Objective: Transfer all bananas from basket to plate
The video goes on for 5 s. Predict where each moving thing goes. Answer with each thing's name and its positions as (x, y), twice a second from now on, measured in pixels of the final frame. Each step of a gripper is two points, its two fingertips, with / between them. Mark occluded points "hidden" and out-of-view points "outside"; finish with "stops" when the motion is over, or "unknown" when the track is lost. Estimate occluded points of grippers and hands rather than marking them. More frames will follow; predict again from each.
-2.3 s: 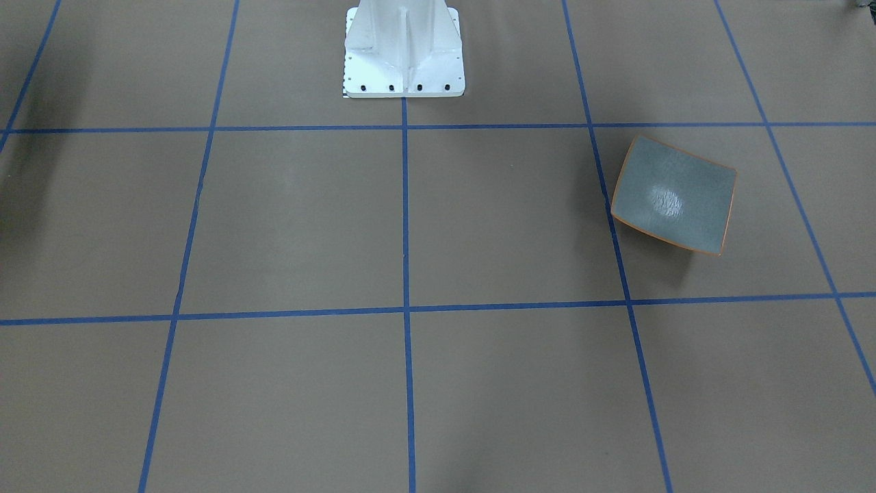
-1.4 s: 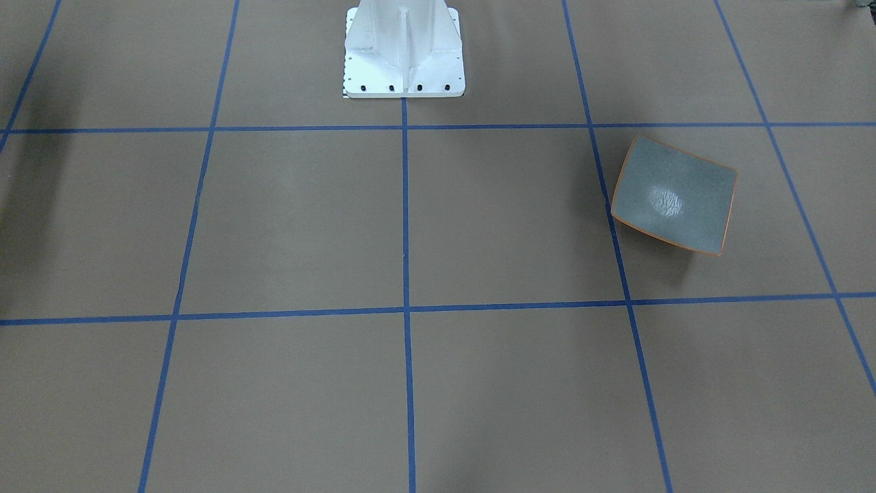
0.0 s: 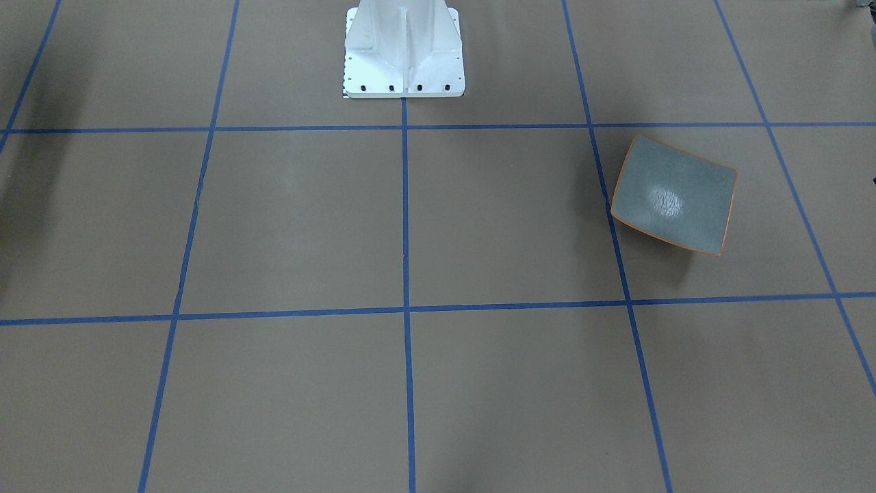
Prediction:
robot's left gripper: outside outside outside/(873, 183) outside/(870, 181) outside/(870, 181) outside/(870, 181) outside/(870, 181) outside/(870, 180) outside/(870, 180) outside/(869, 180) (875, 206)/(827, 194)

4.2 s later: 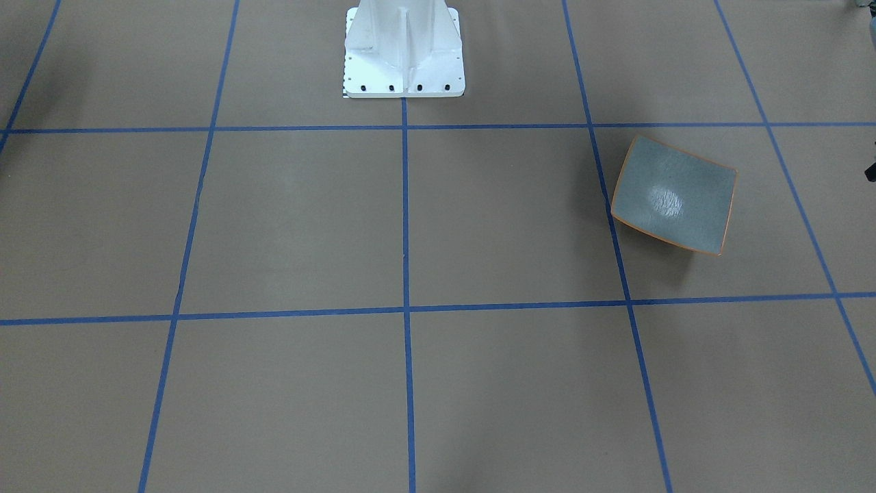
yellow banana: hidden hidden hidden (5, 219) (143, 212) (281, 204) (418, 197) (430, 196) (435, 196) (453, 199) (475, 203)
robot's left gripper: outside/(870, 180) outside/(860, 184) (832, 216)/(787, 205) (710, 227)/(665, 214) (612, 234)/(564, 223) (533, 225)/(485, 216) (482, 216)/(432, 210) (461, 208)/(413, 204) (450, 204)/(403, 201) (433, 207)/(411, 205) (436, 208)/(415, 208)
robot's right gripper: outside outside outside (128, 216)/(106, 223) (321, 194)/(297, 201) (394, 174)/(370, 181) (432, 158)/(408, 165) (443, 156)/(419, 164) (448, 155)/(424, 163) (449, 154)/(425, 162) (443, 137)/(396, 154)

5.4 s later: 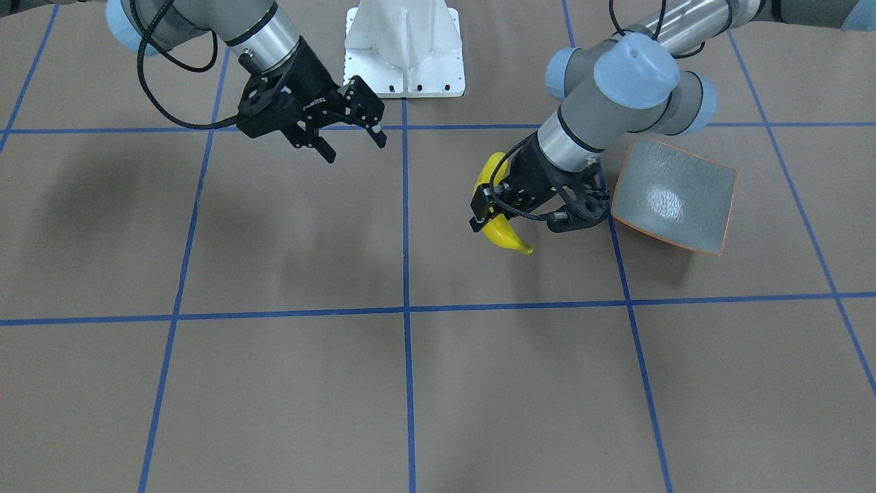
yellow banana: (494, 207) (586, 194) (636, 189) (663, 188) (690, 188) (695, 189) (688, 191) stops
robot's left gripper: (492, 224)/(473, 226) (590, 208)/(569, 213) (651, 197)/(629, 203) (682, 197)/(660, 203) (695, 205)/(673, 211) (703, 208)/(677, 215) (711, 207)/(659, 222) (695, 208)/(642, 221) (674, 203)/(622, 211) stops
robot's right gripper: (382, 143)/(336, 158) (356, 171)/(310, 180) (349, 182)/(304, 189) (344, 189)/(299, 195) (344, 193)/(299, 198) (343, 196)/(299, 201) (340, 197)/(296, 202) (292, 203)/(249, 207) (147, 218)/(101, 219) (8, 203)/outside outside

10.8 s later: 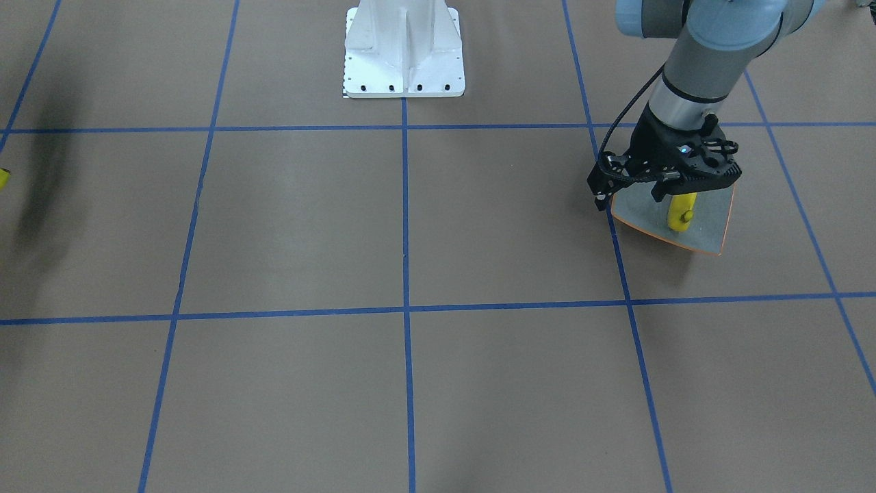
curved yellow banana: (3, 179) (192, 219) (299, 218) (360, 194) (421, 170) (442, 163) (460, 156) (465, 154) (470, 154) (475, 156) (511, 159)
robot's left gripper: (638, 211)/(588, 218) (610, 227)/(563, 230) (581, 226)/(536, 219) (541, 211)/(498, 194) (505, 200)/(464, 180) (488, 199)/(446, 181) (481, 198)/(440, 181) (471, 195)/(437, 181) (458, 190)/(440, 183) (464, 193)/(446, 187) (532, 214)/(514, 210)
robot's right gripper: (27, 226)/(11, 222) (213, 230)/(196, 230) (334, 191)/(316, 193) (393, 163)/(375, 167) (430, 154)/(411, 158) (451, 144)/(431, 148) (464, 138)/(445, 143) (470, 137)/(450, 142) (473, 136)/(451, 141) (460, 119)/(419, 133) (412, 127)/(372, 139)

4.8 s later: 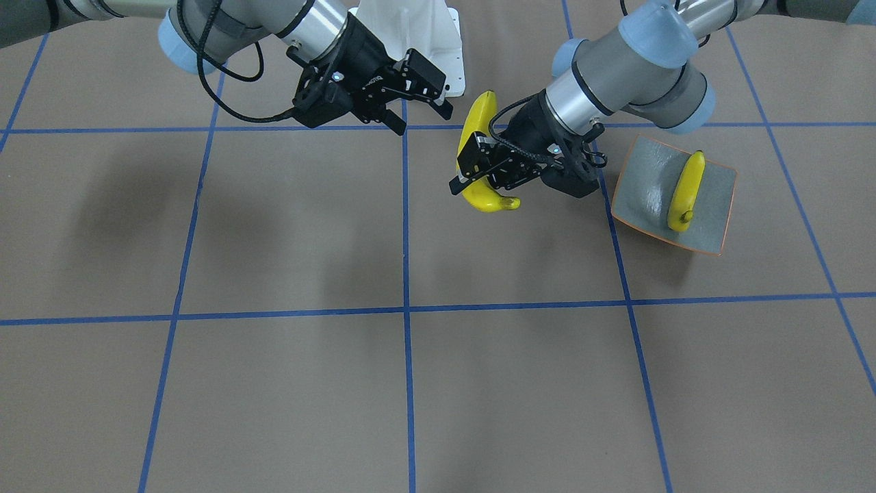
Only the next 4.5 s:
curved yellow banana: (478, 156) (547, 163) (616, 170) (667, 177) (667, 181) (668, 185) (667, 190) stops
robot's left gripper: (488, 201)/(470, 196) (578, 221)/(560, 216) (638, 218)/(620, 213) (668, 205)/(646, 201) (669, 205)/(647, 201) (670, 208)/(649, 203) (672, 210)/(647, 203) (685, 211)/(637, 198) (670, 208)/(622, 193) (657, 204)/(607, 190)
robot's right gripper: (432, 115)/(391, 130) (405, 134)/(366, 145) (401, 140)/(362, 150) (399, 145)/(361, 155) (399, 147)/(360, 156) (400, 144)/(361, 154) (400, 143)/(361, 153) (395, 139)/(358, 152) (362, 146)/(327, 157) (231, 189)/(197, 192)

